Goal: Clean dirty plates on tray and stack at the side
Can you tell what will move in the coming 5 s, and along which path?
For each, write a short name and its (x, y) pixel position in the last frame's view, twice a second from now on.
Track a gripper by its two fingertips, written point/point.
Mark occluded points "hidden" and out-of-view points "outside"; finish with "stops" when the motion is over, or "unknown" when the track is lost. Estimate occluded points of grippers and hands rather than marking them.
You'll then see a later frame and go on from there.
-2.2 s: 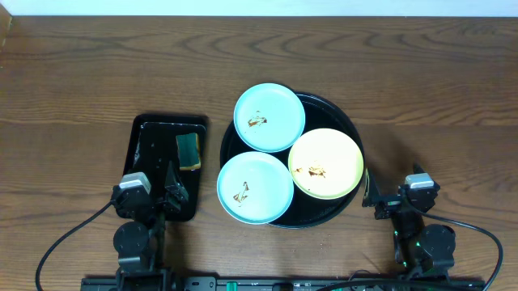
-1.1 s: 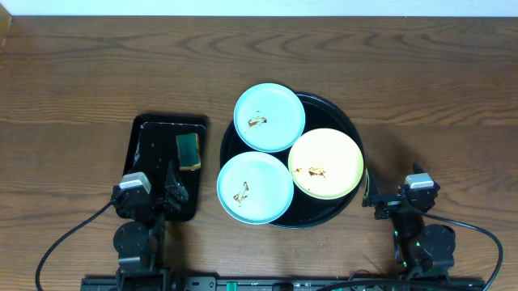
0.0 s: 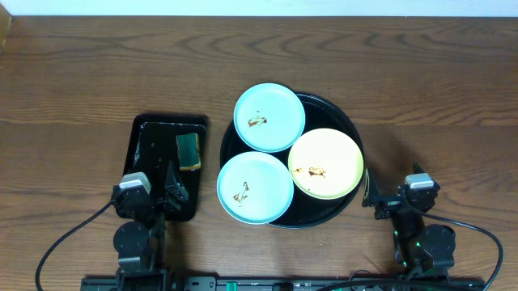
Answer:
robot's left gripper: (137, 162)/(176, 159) (137, 162)/(176, 159) (137, 162)/(176, 159) (137, 162)/(176, 158) (153, 169)/(189, 165) (163, 147)/(197, 139) (168, 159)/(202, 151) (173, 160)/(206, 152) (168, 165)/(204, 155) (180, 150)/(212, 146) (178, 138)/(213, 136)

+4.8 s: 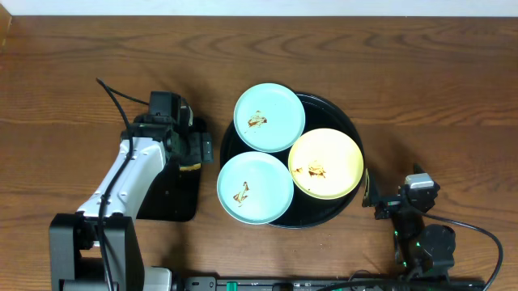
green and yellow sponge: (189, 151) (189, 151) (189, 151) (189, 151) (189, 151) (189, 151) (185, 155) (168, 163) stops
robot's left gripper: (182, 143)/(217, 141) (180, 135)/(213, 133) (181, 128)/(212, 126) (170, 124)/(203, 125) (164, 127)/(197, 127) (178, 137)/(206, 137) (191, 141)/(194, 141) (169, 149)/(171, 149) stops

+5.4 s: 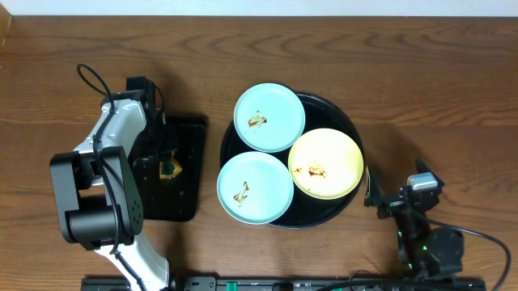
robot's left gripper: (171, 147)/(173, 147) (172, 147)/(173, 146) (158, 149)/(188, 143) (162, 155)/(187, 149) (173, 159)/(200, 151) (171, 167)/(189, 158) (175, 168)/(188, 160) (165, 165)/(193, 149) (165, 147)/(169, 145) (157, 160)/(179, 146) (169, 151)/(170, 150)
robot's right gripper: (370, 167)/(415, 159) (355, 159)/(395, 153) (321, 180)/(350, 183) (327, 166)/(359, 163) (329, 173)/(361, 169) stops

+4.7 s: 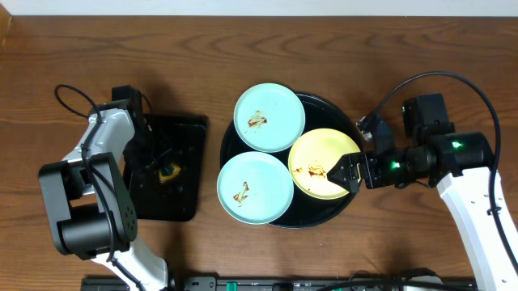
robot's right gripper: (329, 176)/(361, 171) (333, 176)/(367, 170) (316, 191)/(348, 180) (291, 183)/(313, 173) (274, 194)/(296, 188) (271, 196)/(288, 199) (272, 194)/(287, 200) (278, 191)/(295, 197) (275, 179)/(295, 183) (316, 174)/(340, 178) (349, 154)/(381, 161)

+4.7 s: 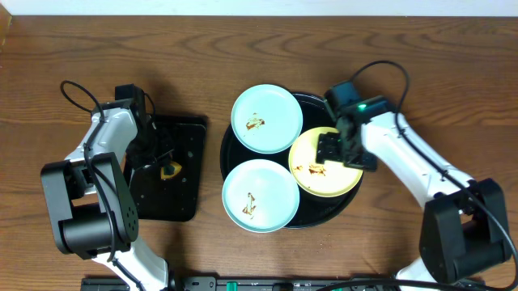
yellow plate: (325, 162) (325, 162) (325, 162) (325, 160) (324, 159) (324, 159) (322, 158) (320, 157) (318, 156) (316, 154) (323, 152)
light blue plate: (267, 119) (267, 119) (267, 119) (265, 119) (263, 120) (262, 120) (260, 120) (257, 120) (255, 120) stops
robot's right gripper: (323, 160)/(358, 166) (354, 156)/(379, 162) (348, 170)/(363, 174) (347, 166)/(363, 170) (345, 159)/(362, 163) (345, 157)/(361, 161) (344, 159)/(360, 163) (348, 163)/(355, 164) (350, 162)/(350, 162) (350, 161)/(350, 161) (362, 155)/(362, 155)

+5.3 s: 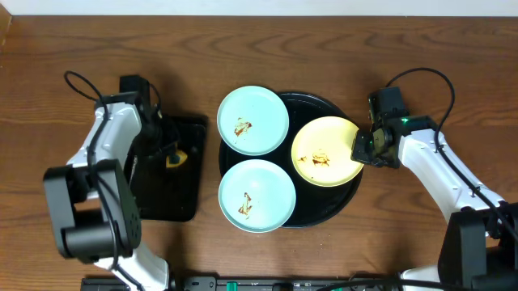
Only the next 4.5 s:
green and yellow sponge: (174, 152) (212, 128) (285, 136) (329, 156) (342, 173) (337, 166) (330, 159) stops
robot's left gripper: (177, 140)/(178, 139) (217, 119)/(218, 118) (294, 131)/(295, 131) (341, 156)/(342, 156) (353, 174)/(354, 174) (349, 168)/(350, 168) (340, 159)/(341, 159) stops
robot's right gripper: (365, 156)/(365, 156) (365, 157)/(365, 157) (365, 158)/(365, 158) (364, 160)/(364, 160) (365, 161)/(365, 161) (366, 165)/(366, 165) (365, 165)/(366, 165) (351, 153)/(357, 154) (341, 160)/(350, 163) (346, 158)/(359, 161)

